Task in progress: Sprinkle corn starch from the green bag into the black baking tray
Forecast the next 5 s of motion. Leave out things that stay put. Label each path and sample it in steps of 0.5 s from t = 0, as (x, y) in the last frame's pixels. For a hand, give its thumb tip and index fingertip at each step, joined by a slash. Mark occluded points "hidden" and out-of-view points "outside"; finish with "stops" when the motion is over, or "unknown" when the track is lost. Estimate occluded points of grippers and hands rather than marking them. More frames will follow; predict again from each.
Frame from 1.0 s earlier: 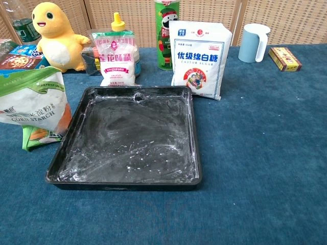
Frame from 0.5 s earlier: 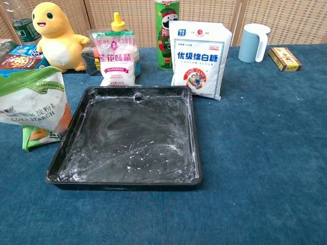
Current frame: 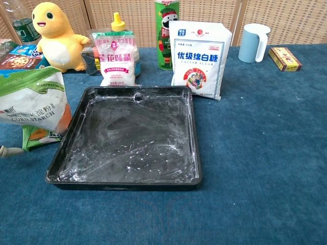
green and white corn starch bag: (36, 106) (37, 105) (40, 102) (42, 99) (44, 79) (51, 70) (60, 71) (65, 78) (53, 72) (44, 80) (47, 115)
five-fingered robot hand: (24, 151)/(10, 106) (43, 142)/(35, 103) (45, 124)/(41, 100) (43, 120)/(41, 95) (30, 89)/(37, 68) (34, 68)/(52, 53) (41, 59)/(65, 51) (45, 60)/(69, 57) (40, 73)/(55, 59) (33, 94)/(37, 67) (35, 123)/(41, 74)

